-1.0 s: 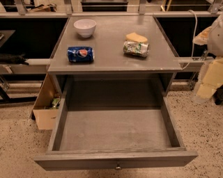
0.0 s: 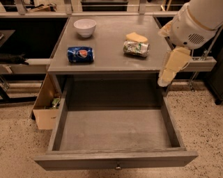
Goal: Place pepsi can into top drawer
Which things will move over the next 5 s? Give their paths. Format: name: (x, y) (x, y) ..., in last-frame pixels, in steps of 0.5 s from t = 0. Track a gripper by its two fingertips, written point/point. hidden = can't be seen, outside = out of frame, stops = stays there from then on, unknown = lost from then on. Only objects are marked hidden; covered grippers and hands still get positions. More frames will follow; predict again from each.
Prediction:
robot gripper with yellow fingers: (162, 84)/(159, 33) (145, 82)/(142, 33) (134, 75)/(132, 31) (120, 68)/(119, 29) (110, 66)/(112, 30) (100, 63)/(105, 32) (93, 63)/(98, 36) (88, 63)/(91, 42) (83, 61)/(86, 47) (87, 61)/(88, 45) (90, 62)/(91, 44)

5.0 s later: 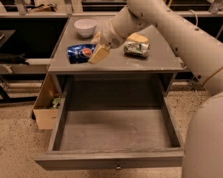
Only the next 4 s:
blue pepsi can: (83, 54) (88, 63) (93, 73) (98, 88) (99, 95) (110, 105) (118, 112) (121, 114) (123, 114)
robot gripper with yellow fingers: (90, 62)/(91, 44) (95, 72)/(96, 54) (100, 82)/(100, 64) (106, 97)/(105, 79) (107, 104)/(106, 86) (116, 113)/(117, 97) (122, 120)/(124, 105) (125, 122)/(127, 108) (127, 123)/(130, 108)

